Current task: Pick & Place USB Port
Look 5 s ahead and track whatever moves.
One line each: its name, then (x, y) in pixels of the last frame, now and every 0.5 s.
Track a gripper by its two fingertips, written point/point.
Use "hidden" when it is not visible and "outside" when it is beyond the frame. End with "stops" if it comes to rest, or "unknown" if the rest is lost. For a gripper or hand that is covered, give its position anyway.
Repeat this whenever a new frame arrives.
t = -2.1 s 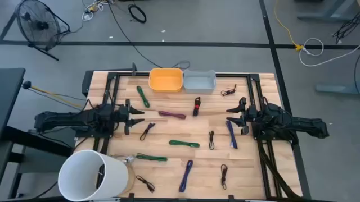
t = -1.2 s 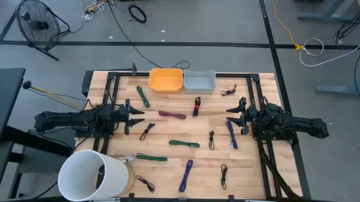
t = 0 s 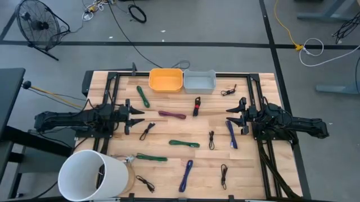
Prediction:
robot's left gripper: (145, 113)/(145, 120) (145, 116)/(144, 121) (145, 120)/(144, 125) (145, 119)/(143, 124) (144, 114)/(143, 120) (144, 108)/(144, 114) (142, 103)/(143, 108) stops
robot's right gripper: (226, 118)/(226, 111) (226, 118)/(226, 111) (226, 118)/(226, 111) (228, 115)/(228, 108) (240, 115)/(239, 107) (239, 109)/(239, 101) (239, 68)/(246, 64) (219, 84)/(223, 79) (231, 84)/(235, 80) (229, 92)/(232, 87) (228, 94)/(232, 86)

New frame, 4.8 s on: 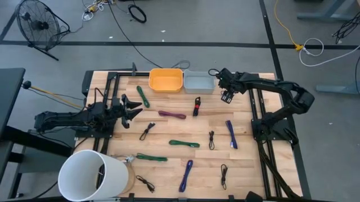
thin black USB cable: (228, 91) (228, 91) hidden hidden hidden hidden (210, 76) (199, 75) (200, 73) stops
robot's right gripper: (228, 93)/(232, 85) (228, 94)/(232, 87) (227, 95)/(231, 88) (225, 95)/(229, 88) (230, 92)/(230, 92) (225, 84)/(225, 84) (208, 79)/(208, 79) (199, 78)/(199, 78) (200, 76)/(201, 76) (202, 74)/(202, 73) (201, 75)/(204, 71)

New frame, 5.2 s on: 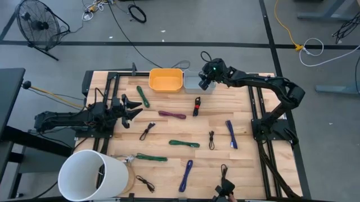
robot's right gripper: (201, 76)/(204, 71) (198, 82)/(201, 77) (196, 108)/(198, 103) (197, 107)/(200, 103) (197, 109)/(201, 106) (194, 108)/(199, 105) (199, 109)/(204, 107) (195, 104)/(199, 101) (192, 104)/(196, 101) (191, 112)/(191, 106) (196, 107)/(196, 101)

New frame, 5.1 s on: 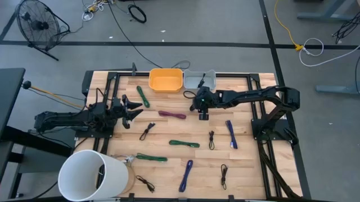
black cable with red strap: (196, 104) (196, 104) hidden hidden hidden hidden (197, 72) (196, 72) (196, 72) (192, 76) (192, 77)
robot's right gripper: (196, 107)/(196, 101) (196, 108)/(196, 102) (196, 110)/(196, 104) (195, 110)/(195, 105) (200, 109)/(200, 108) (200, 95)/(200, 95) (195, 73)/(195, 72) (194, 69)/(194, 69) (195, 69)/(195, 69) (196, 70)/(198, 66) (199, 76)/(202, 71)

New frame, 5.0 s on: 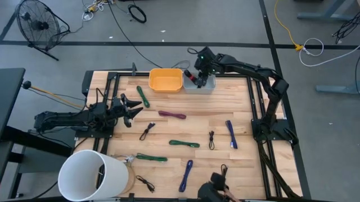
robot's right gripper: (199, 76)/(202, 71) (210, 103)/(212, 98) (218, 130)/(220, 125) (211, 139)/(213, 135) (210, 142)/(214, 135) (209, 143)/(214, 135) (214, 139)/(215, 138) (212, 129)/(212, 129) (206, 101)/(206, 101) (207, 78)/(208, 78) (205, 73)/(205, 72)

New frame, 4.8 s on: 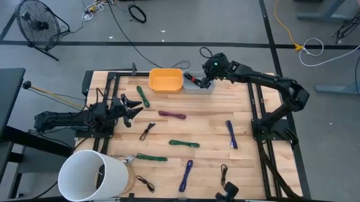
robot's right gripper: (205, 72)/(205, 72) (202, 75)/(202, 74) (201, 75)/(202, 74) (199, 76)/(203, 71) (204, 92)/(207, 87) (206, 132)/(208, 127) (222, 159)/(225, 153) (225, 168)/(229, 163) (226, 169)/(230, 165) (224, 172)/(229, 168) (224, 170)/(224, 170)

